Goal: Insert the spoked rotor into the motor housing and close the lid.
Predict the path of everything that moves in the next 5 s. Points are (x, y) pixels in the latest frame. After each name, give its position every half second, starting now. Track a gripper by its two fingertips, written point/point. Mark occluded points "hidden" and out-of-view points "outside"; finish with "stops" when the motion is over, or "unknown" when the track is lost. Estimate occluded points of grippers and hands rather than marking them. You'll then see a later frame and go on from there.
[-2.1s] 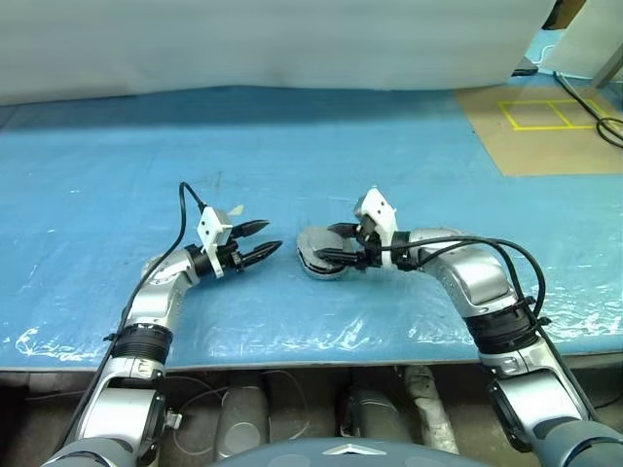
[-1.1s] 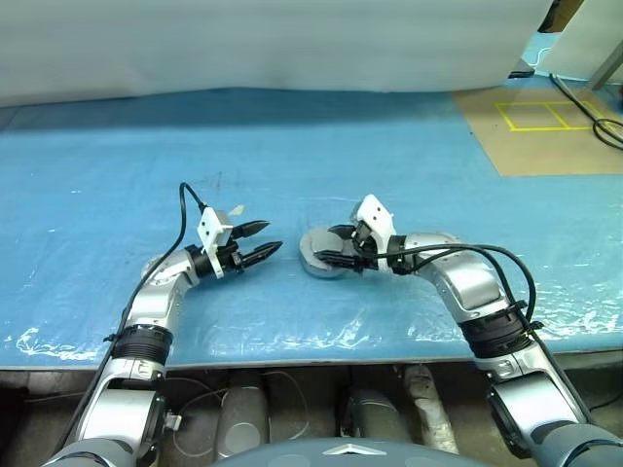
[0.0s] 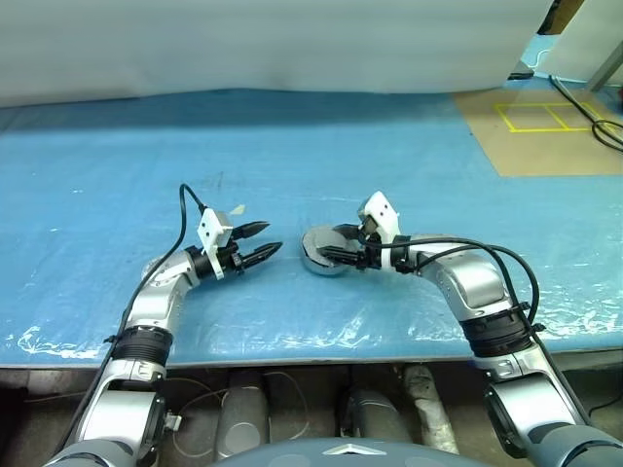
left gripper: (270, 223)/(282, 243) (270, 223)/(283, 243) (270, 223)/(283, 243) (270, 223)/(283, 243) (270, 223)/(283, 243) (272, 223)/(284, 244) (279, 227)/(290, 245) (302, 239)/(304, 244) (309, 239)/(312, 242) stops

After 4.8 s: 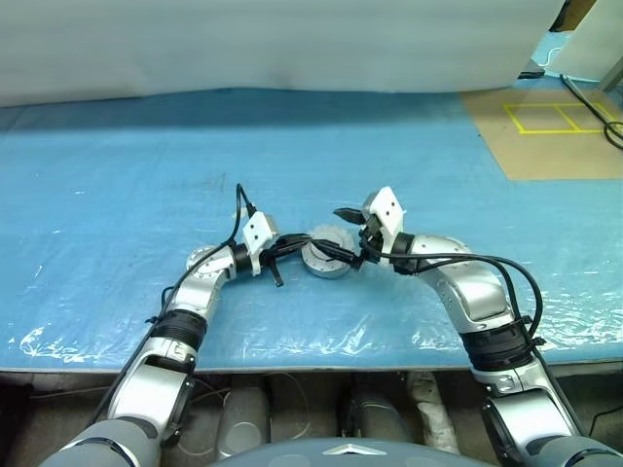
round gray motor lid: (327, 248) (327, 247) (328, 246) (327, 244) (325, 242) (319, 238) (315, 224) (311, 211) (296, 185) (284, 187) (290, 193)
gray cylindrical motor housing: (327, 254) (327, 253) (328, 252) (327, 249) (325, 247) (319, 242) (316, 229) (312, 216) (297, 191) (285, 192) (291, 197)
left gripper: (310, 235)/(312, 238) (309, 235)/(311, 237) (310, 235)/(312, 237) (308, 234)/(311, 235) (306, 232)/(309, 233) (298, 216)/(303, 217) (275, 212)/(279, 209) (251, 207)/(256, 200) (263, 195)/(265, 182) (294, 185)/(300, 172) (297, 186)/(302, 178)
right gripper: (311, 240)/(333, 211) (349, 256)/(354, 256) (335, 265)/(341, 269) (335, 258)/(340, 263) (336, 251)/(340, 257) (334, 242)/(337, 249) (332, 224)/(335, 232) (330, 207)/(333, 216) (317, 183)/(321, 195) (307, 182)/(311, 197) (311, 187)/(315, 199)

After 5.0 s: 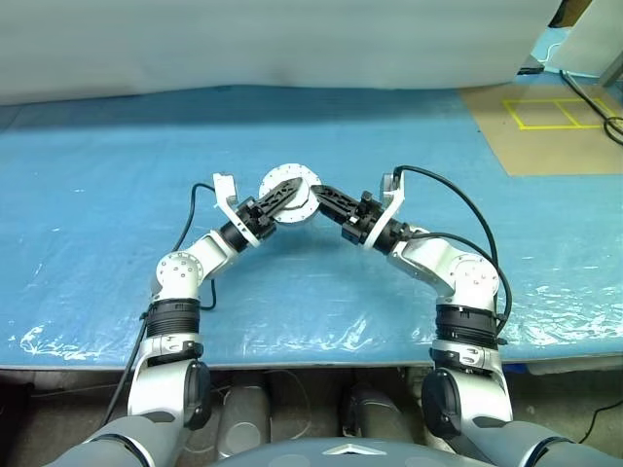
round gray motor lid: (290, 193) (290, 192) (275, 163) (222, 165) (190, 177) (186, 179) (180, 180) (173, 181) (170, 182) (167, 184) (160, 188)
gray cylindrical motor housing: (291, 197) (291, 196) (276, 167) (224, 170) (193, 182) (188, 185) (182, 186) (175, 188) (172, 189) (168, 191) (162, 195)
left gripper: (297, 186)/(302, 178) (296, 185)/(301, 176) (281, 156)/(283, 146) (230, 161)/(230, 151) (198, 175)/(198, 165) (190, 178)/(193, 166) (172, 179)/(185, 164) (155, 180)/(176, 161) (137, 163)/(161, 146) (116, 142)/(142, 126) (124, 119)/(152, 112)
right gripper: (311, 187)/(315, 199) (310, 185)/(314, 200) (314, 173)/(319, 192) (316, 170)/(322, 190) (315, 171)/(322, 191) (320, 169)/(329, 189) (333, 164)/(346, 186) (346, 160)/(362, 183) (358, 152)/(377, 171) (374, 142)/(395, 157) (388, 128)/(417, 132)

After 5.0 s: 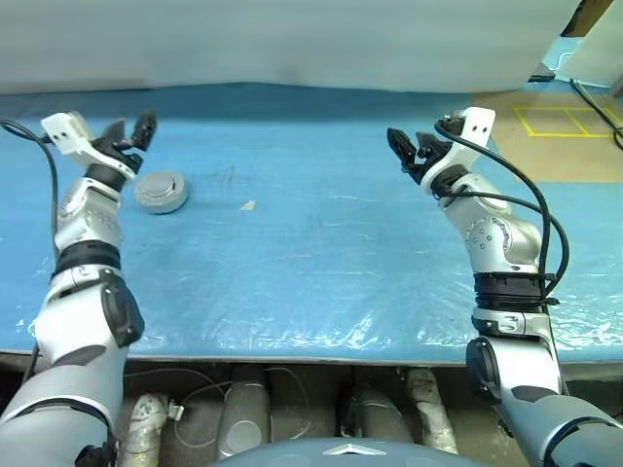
left gripper: (124, 119)/(152, 112) (152, 135)/(183, 128) (172, 147)/(207, 140) (182, 145)/(217, 137) (201, 154)/(235, 150) (202, 168)/(239, 170) (213, 171)/(249, 173) (212, 175)/(248, 176) (209, 172)/(246, 173) stops
right gripper: (388, 128)/(417, 132) (379, 143)/(411, 141) (368, 151)/(403, 145) (354, 149)/(389, 145) (379, 156)/(417, 152) (394, 181)/(431, 178) (400, 181)/(436, 178) (405, 183)/(441, 178) (398, 180)/(434, 174) (392, 178)/(427, 171) (390, 177)/(425, 170)

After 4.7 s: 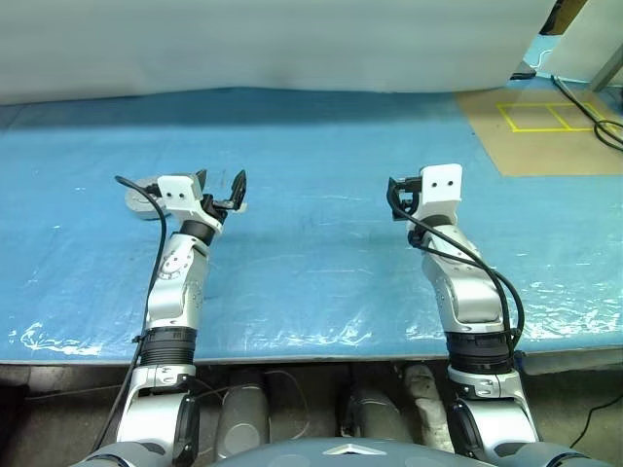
left gripper: (206, 168)/(244, 169) (209, 170)/(246, 172) (211, 172)/(248, 175) (214, 173)/(251, 176) (218, 173)/(255, 176) (219, 173)/(256, 175) (217, 174)/(253, 175) (218, 172)/(255, 173) (220, 171)/(257, 172) (222, 169)/(260, 171) (238, 158)/(275, 161)

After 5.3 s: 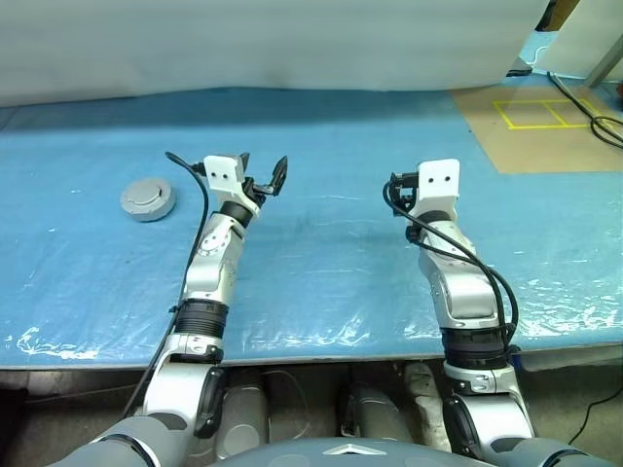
left gripper: (249, 152)/(286, 156) (284, 125)/(322, 131) (260, 141)/(296, 147) (237, 151)/(273, 155) (231, 156)/(268, 158) (230, 153)/(267, 156) (232, 151)/(269, 154) (232, 153)/(270, 156) (233, 153)/(270, 156) stops
right gripper: (393, 172)/(427, 165) (371, 141)/(405, 134) (390, 147)/(425, 142) (403, 163)/(438, 158) (404, 166)/(439, 161) stops

